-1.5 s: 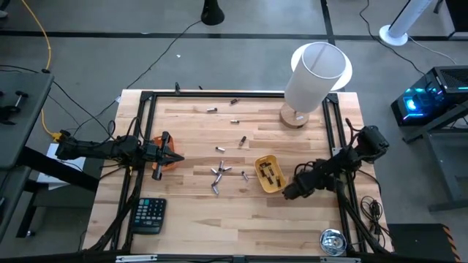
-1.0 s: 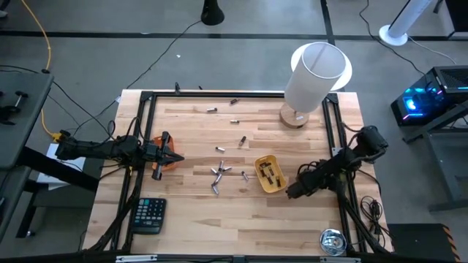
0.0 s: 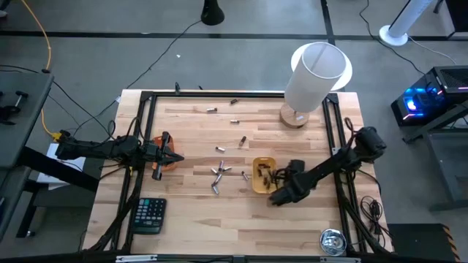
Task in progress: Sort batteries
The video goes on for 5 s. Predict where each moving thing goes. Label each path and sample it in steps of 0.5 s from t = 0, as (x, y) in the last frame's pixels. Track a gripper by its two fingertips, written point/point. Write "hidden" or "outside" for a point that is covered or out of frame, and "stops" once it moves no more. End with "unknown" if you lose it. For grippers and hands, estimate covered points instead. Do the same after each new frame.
silver battery: (245, 176) (245, 176) (245, 176) (245, 176) (245, 176) (245, 176) (245, 176) (241, 177) (236, 177) stops
robot's right gripper: (289, 175)/(289, 175) (294, 171)/(294, 171) (301, 185)/(307, 186) (300, 181)/(308, 183) (304, 177)/(304, 177) (290, 176)/(291, 176) (277, 171)/(284, 172) (269, 171)/(276, 171) (272, 177)/(279, 177) (289, 173)/(289, 173) (267, 165)/(267, 165)

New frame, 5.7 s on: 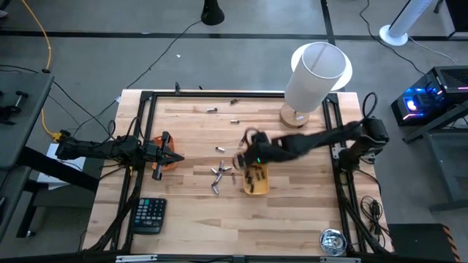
black battery: (243, 140) (243, 140) (243, 140) (243, 140) hidden (249, 148) hidden hidden (249, 180) stops
robot's right gripper: (243, 157)/(251, 155) (231, 142)/(239, 141) (240, 138)/(248, 138) (239, 141)/(247, 142) (254, 148)/(256, 148) (259, 148)/(261, 147) (254, 177)/(256, 175) (254, 173)/(260, 169) (213, 122)/(218, 122) (232, 99)/(236, 102) (226, 96)/(227, 97)

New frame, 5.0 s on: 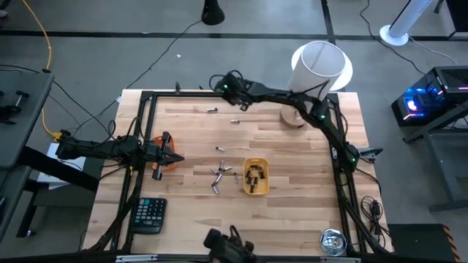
black battery: hidden (233, 102) (233, 101) (233, 101) (241, 106) (254, 110) (256, 105) (257, 103) (260, 107) (262, 111) (264, 115)
robot's right gripper: (226, 96)/(227, 97) (238, 99)/(238, 99) (232, 98)/(232, 98) (231, 98)/(231, 98) (227, 99)/(227, 99) (228, 83)/(228, 83) (257, 92)/(257, 92) (254, 101)/(254, 101) (255, 105)/(255, 105) (265, 99)/(265, 99) (265, 106)/(265, 106)

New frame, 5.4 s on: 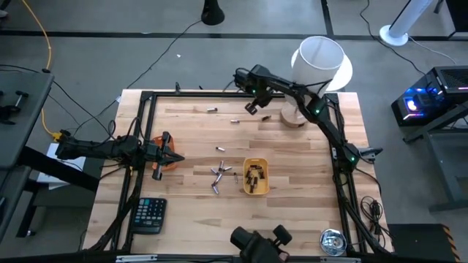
black battery: (266, 118) hidden hidden hidden hidden hidden hidden hidden hidden (259, 182) (259, 182)
robot's left gripper: (184, 159)/(184, 159) (184, 159)/(184, 159) (184, 159)/(184, 159) (184, 159)/(184, 159) (184, 159)/(184, 159) (184, 159)/(184, 159) (184, 159)/(184, 159) (184, 159)/(184, 159) (184, 159)/(184, 159) (182, 157)/(182, 157) (193, 132)/(193, 132)
robot's right gripper: (267, 107)/(267, 107) (263, 118)/(263, 118) (273, 125)/(273, 125) (281, 125)/(281, 125) (278, 122)/(281, 121) (278, 129)/(284, 128) (285, 141)/(285, 140) (267, 168)/(268, 167) (256, 177)/(262, 175) (256, 151)/(261, 151) (270, 124)/(274, 123)

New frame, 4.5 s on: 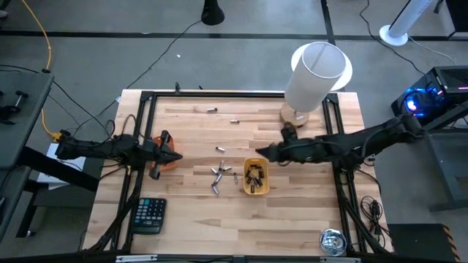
silver battery: (220, 150) (220, 150) (220, 150) hidden hidden hidden hidden hidden hidden (165, 157) hidden
robot's left gripper: (182, 157)/(182, 157) (193, 132)/(193, 132) (218, 155)/(218, 157) (222, 144)/(221, 154) (218, 151)/(218, 152) (193, 149)/(193, 150) (158, 145)/(161, 148) (197, 166)/(200, 172) (207, 168)/(205, 176) (216, 168)/(213, 175) (208, 158)/(208, 159)
robot's right gripper: (256, 151)/(261, 151) (270, 124)/(274, 123) (277, 130)/(283, 127) (278, 136)/(283, 131) (279, 131)/(284, 128) (278, 128)/(284, 126) (278, 127)/(284, 125) (278, 131)/(283, 127) stops

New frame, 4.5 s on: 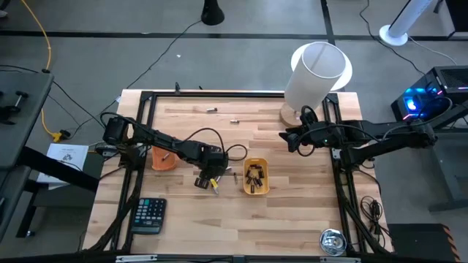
silver battery: (215, 189) (215, 189) (215, 189) (215, 189) (215, 189) hidden hidden hidden hidden hidden (172, 161)
robot's left gripper: (216, 168)/(213, 175) (208, 158)/(208, 159) (168, 150)/(169, 150) (161, 153)/(167, 157) (208, 170)/(206, 178) (220, 189)/(215, 195) (213, 190)/(212, 191) (195, 146)/(195, 147) (158, 153)/(163, 156) (194, 150)/(198, 156) (218, 156)/(224, 162)

